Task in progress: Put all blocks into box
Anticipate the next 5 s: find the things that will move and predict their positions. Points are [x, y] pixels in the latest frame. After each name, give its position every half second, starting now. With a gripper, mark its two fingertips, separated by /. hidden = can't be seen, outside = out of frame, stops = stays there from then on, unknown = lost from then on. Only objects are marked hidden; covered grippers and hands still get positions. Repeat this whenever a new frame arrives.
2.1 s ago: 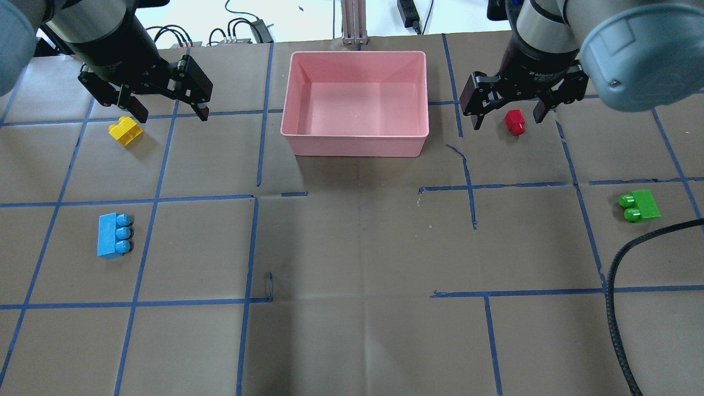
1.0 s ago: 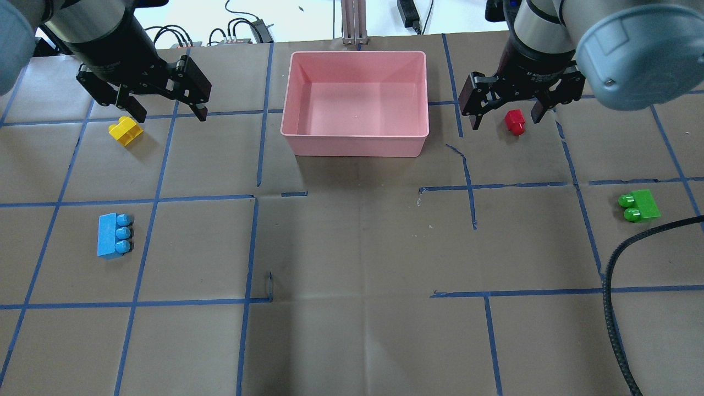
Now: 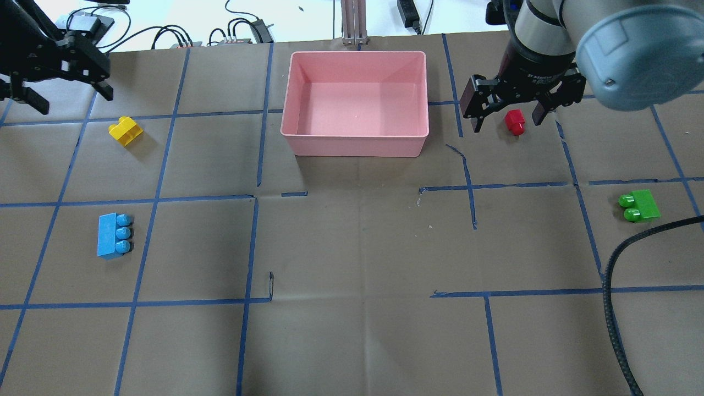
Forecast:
robot's left gripper: [55, 110]/[113, 98] outside/[25, 119] outside/[40, 147] [40, 205]/[88, 187] [64, 228]/[106, 209] [82, 234]/[120, 217] [95, 229]/[131, 215] [99, 227]/[136, 214] [102, 230]/[137, 219] [108, 231]/[132, 224] [103, 225]/[128, 218]
robot's right gripper: [478, 128]/[533, 122] [536, 119]/[589, 108] [632, 124]/[682, 112] [645, 136]/[693, 125] [638, 167]/[680, 162] [628, 190]/[669, 186] [621, 203]/[662, 200] [619, 204]/[660, 202] [617, 207]/[657, 205] [617, 210]/[655, 208] [621, 213]/[651, 211]

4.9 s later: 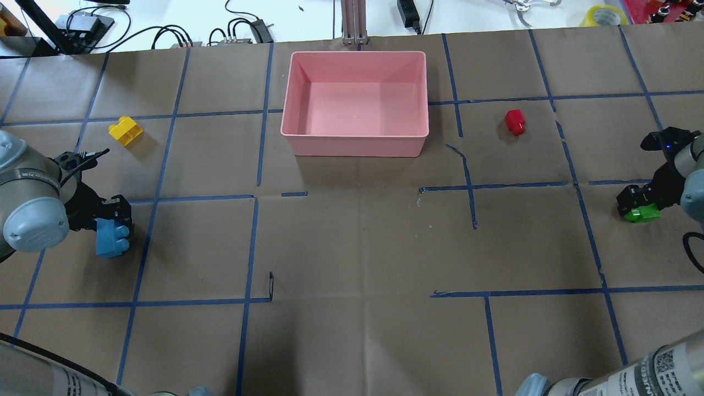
blue block: [112, 236] [84, 190] [114, 118] [211, 65] [298, 62] [333, 98] [337, 109] stops
green block: [640, 208] [654, 202] [663, 174] [628, 123] [553, 88] [496, 76] [454, 73] [394, 73] [365, 89] [364, 126] [365, 127]
robot's left gripper: [106, 228]/[130, 222] [77, 194]/[103, 188] [93, 108]/[122, 106] [206, 47]/[232, 47] [301, 57]/[326, 55] [311, 64]/[339, 61] [249, 44]/[289, 36] [150, 44]/[190, 33] [87, 70]/[124, 66] [91, 85]/[120, 93] [113, 103]/[133, 118]
robot's right gripper: [620, 213]/[652, 211] [630, 212]/[658, 210] [644, 185]/[675, 184] [613, 121]/[644, 120] [525, 84]/[551, 87] [476, 77]/[502, 79] [438, 72]/[465, 76] [373, 70]/[399, 78] [345, 76]/[371, 83] [342, 80]/[380, 88] [412, 70]/[453, 65]

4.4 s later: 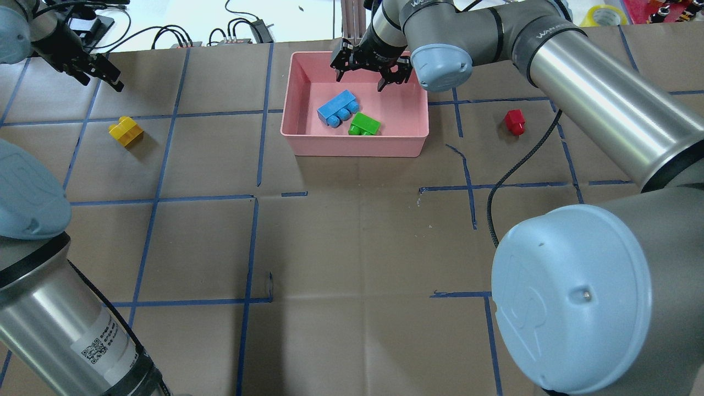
yellow block: [125, 131] [125, 131] [125, 131] [126, 131] [126, 132] [124, 130] [111, 110] [138, 74] [226, 72] [298, 76] [318, 90]
red block: [515, 122] [515, 122] [515, 122] [515, 122] [515, 122] [515, 122] [515, 122] [516, 123] [517, 111] [521, 100] [528, 92]
robot's left gripper: [87, 82]/[118, 88] [109, 97]/[130, 112] [117, 119]/[136, 133] [115, 126]/[134, 139] [116, 124]/[133, 137] [117, 124]/[129, 134] [102, 103]/[116, 113] [128, 70]/[148, 76] [216, 60]/[240, 59] [287, 72]/[312, 67] [296, 67]/[330, 59]
robot's right gripper: [340, 79]/[378, 88] [386, 72]/[426, 70] [468, 69]/[512, 65] [501, 92]/[543, 89] [506, 118]/[545, 115] [501, 128]/[537, 123] [498, 127]/[532, 122] [500, 128]/[527, 124] [503, 123]/[516, 121] [510, 102]/[523, 100] [517, 99]/[531, 98]

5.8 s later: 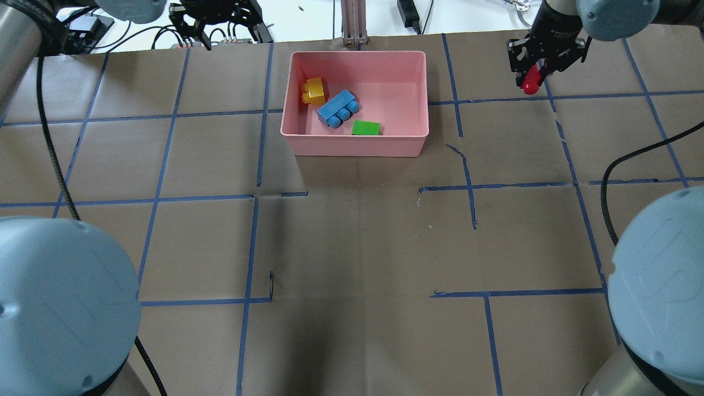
red block: [531, 79] [457, 72] [383, 84] [372, 115] [384, 121] stops
robot's left gripper: [213, 48]/[255, 39] [166, 76]/[216, 68] [163, 114]/[214, 110] [153, 117]/[205, 116] [150, 116]/[203, 115] [158, 117]/[211, 117] stops
robot's right gripper: [517, 85]/[533, 85] [443, 78]/[459, 82] [369, 74]/[382, 82] [353, 67]/[380, 83] [371, 69]/[412, 80] [414, 99]/[461, 96] [435, 145]/[486, 140] [475, 160]/[530, 156] [482, 150]/[539, 146] [463, 148]/[519, 145] [456, 150]/[511, 147]

